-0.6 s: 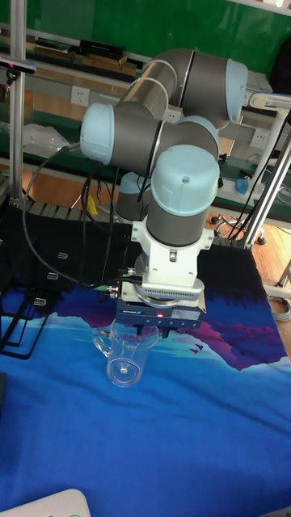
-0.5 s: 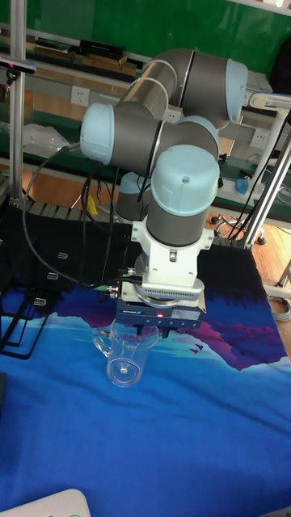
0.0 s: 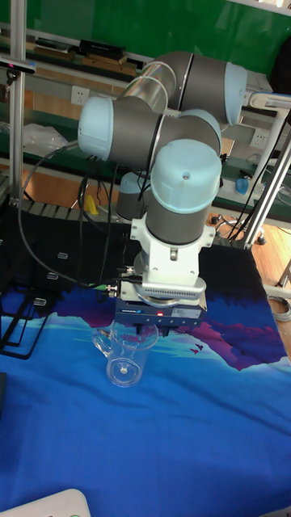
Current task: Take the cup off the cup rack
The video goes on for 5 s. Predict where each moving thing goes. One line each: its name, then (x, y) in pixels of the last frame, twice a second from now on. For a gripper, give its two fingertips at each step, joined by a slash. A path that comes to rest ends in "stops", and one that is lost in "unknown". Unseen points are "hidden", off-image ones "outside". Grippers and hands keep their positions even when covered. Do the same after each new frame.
robot gripper: (138, 334)/(165, 336) (116, 330)/(139, 332) (94, 326)/(113, 328) (98, 330)/(113, 331) (101, 333)/(112, 335) (105, 336)/(113, 338) (109, 338)/(119, 340) (114, 340)/(125, 341) (118, 342)/(129, 343) stops

